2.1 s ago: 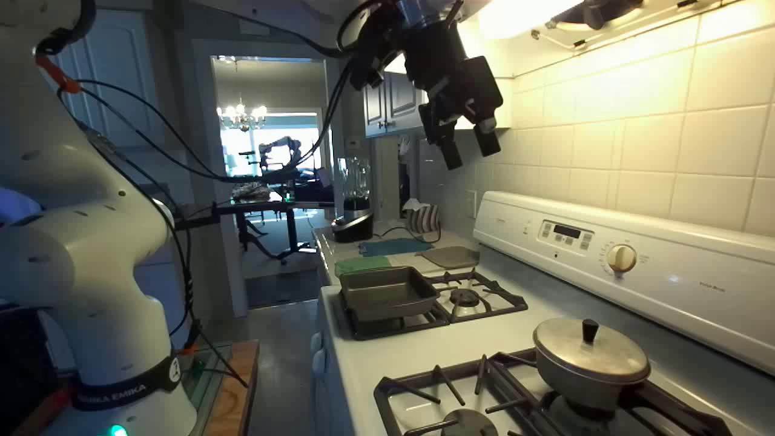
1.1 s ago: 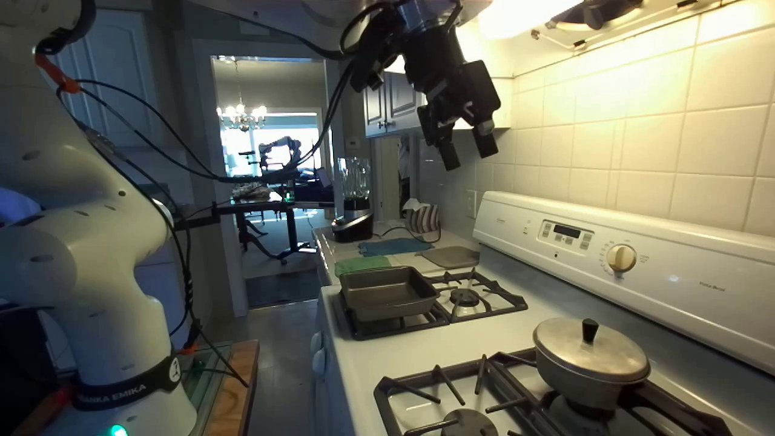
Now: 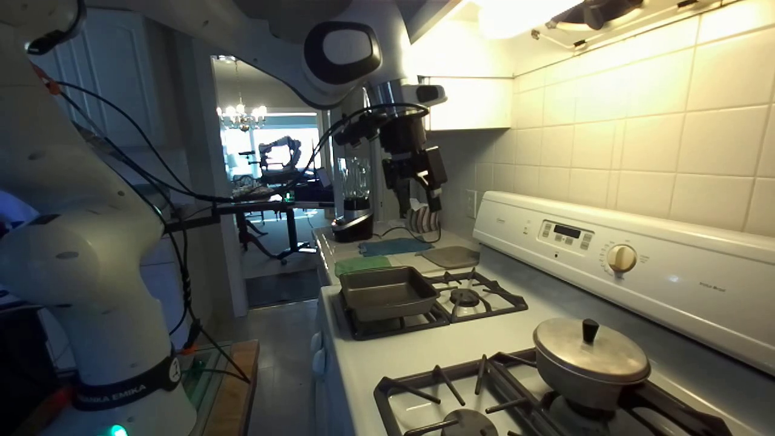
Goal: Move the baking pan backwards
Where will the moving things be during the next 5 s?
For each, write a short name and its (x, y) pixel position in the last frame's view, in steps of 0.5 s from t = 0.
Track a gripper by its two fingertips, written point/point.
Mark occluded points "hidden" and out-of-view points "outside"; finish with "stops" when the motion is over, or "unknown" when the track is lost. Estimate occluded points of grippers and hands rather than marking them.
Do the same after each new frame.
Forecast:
gripper: (436, 210)/(409, 210) (431, 217)/(404, 215) (408, 249)/(384, 240) (408, 279)/(385, 267) (411, 304)/(387, 290) (410, 316)/(386, 301) (409, 320)/(387, 305) (406, 321)/(390, 310) (406, 322)/(392, 313) (404, 322)/(394, 315) (406, 319)/(398, 314)

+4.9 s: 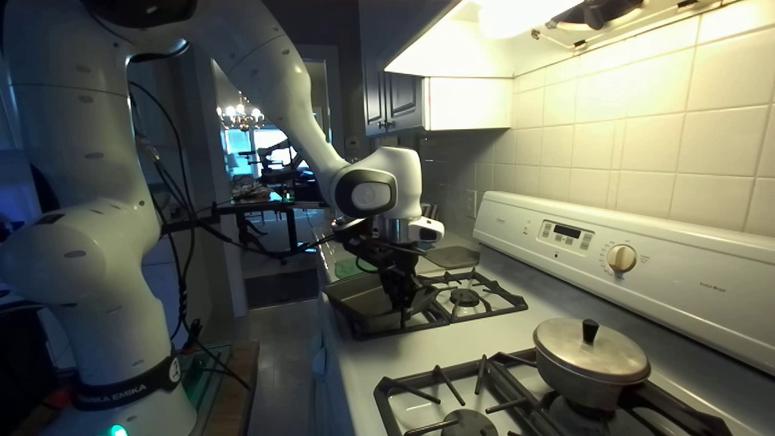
square baking pan: (380, 300) (381, 300) (389, 299) (406, 297) (424, 293) (439, 289) (452, 285) (459, 282) (462, 279) stops
gripper: (406, 319)/(398, 314) (406, 320)/(399, 315) (415, 321)/(408, 316) (428, 319)/(421, 314) (447, 314)/(440, 309) (462, 308)/(455, 303) (474, 304)/(468, 299) (483, 301)/(476, 296) (488, 298)/(481, 293) stops

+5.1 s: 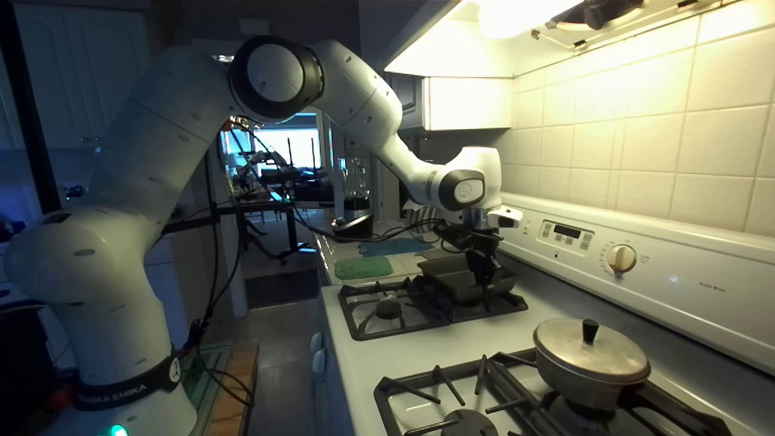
gripper: (487, 295)/(482, 290) (486, 305)/(476, 296) (491, 298)/(472, 284) (487, 271)/(466, 259) (479, 264)/(458, 254) (498, 281)/(464, 272) (528, 307)/(497, 290) (549, 328)/(528, 300) (554, 327)/(540, 299) (572, 356)/(574, 325) (624, 392)/(633, 355)

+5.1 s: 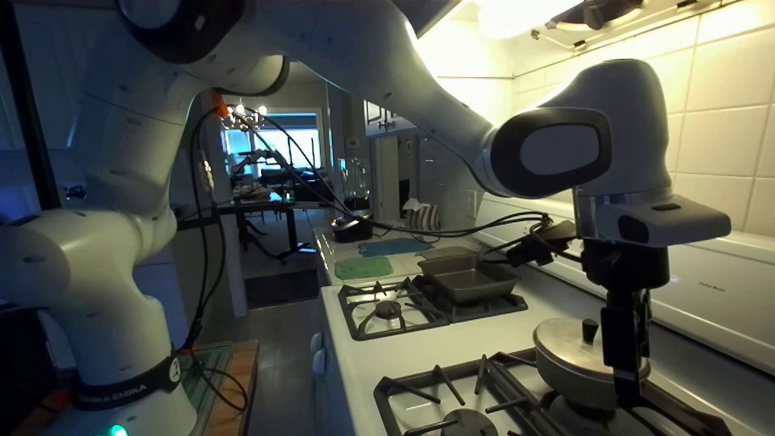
silver saucepan with lid: (598, 367) (598, 367) (598, 367) (598, 367) (598, 367) (598, 366) (597, 364) (597, 361) (596, 360) (586, 355) (575, 351)
gripper: (629, 396)/(639, 358) (646, 421)/(669, 382) (650, 432)/(687, 397) (637, 428)/(678, 397) (630, 424)/(673, 396) (628, 420)/(669, 395) (624, 413)/(656, 394) (627, 411)/(650, 398) (628, 408)/(645, 399) (615, 404)/(631, 395) (608, 398)/(623, 389)

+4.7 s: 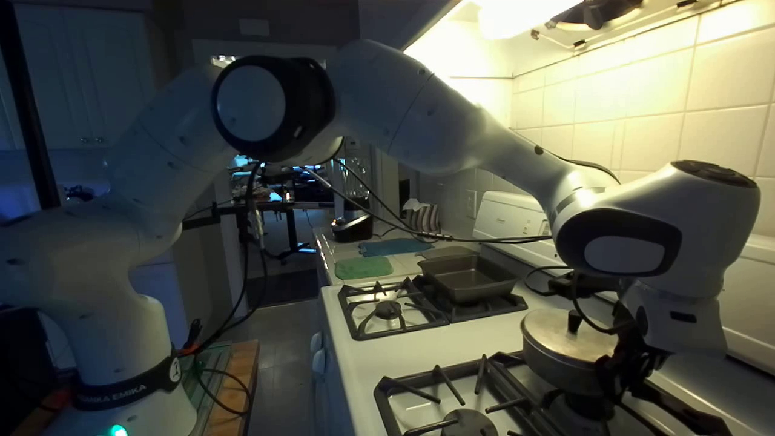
silver saucepan with lid: (582, 354) (571, 349) (557, 345) (553, 344) (541, 340) (532, 337) (522, 334) (517, 332) (513, 331) stops
gripper: (612, 402)/(628, 393) (603, 394)/(617, 385) (591, 386)/(603, 376) (589, 384)/(599, 373) (577, 378)/(586, 367) (561, 372)/(569, 362) (556, 369)/(563, 359) (548, 358)/(555, 348) (545, 354)/(552, 344) (543, 355)/(549, 345) (536, 357)/(546, 341)

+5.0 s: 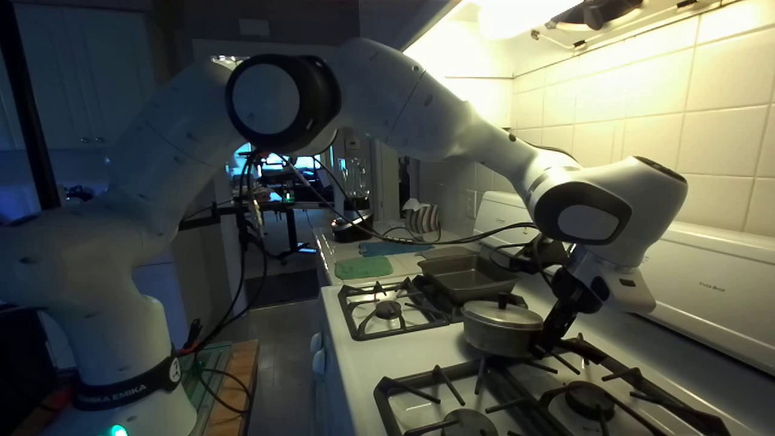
silver saucepan with lid: (507, 328) (502, 327) (501, 327) (501, 327) (500, 326) (498, 325) (496, 324) (495, 323) (492, 323) (483, 323) (474, 322)
gripper: (536, 357)/(546, 341) (526, 357)/(536, 344) (522, 365)/(546, 348) (517, 359)/(545, 346) (514, 351)/(534, 342) (511, 350)/(536, 339) (510, 352)/(532, 343) (514, 351)/(525, 346) (513, 350)/(524, 345) (506, 351)/(515, 345) (499, 351)/(507, 343)

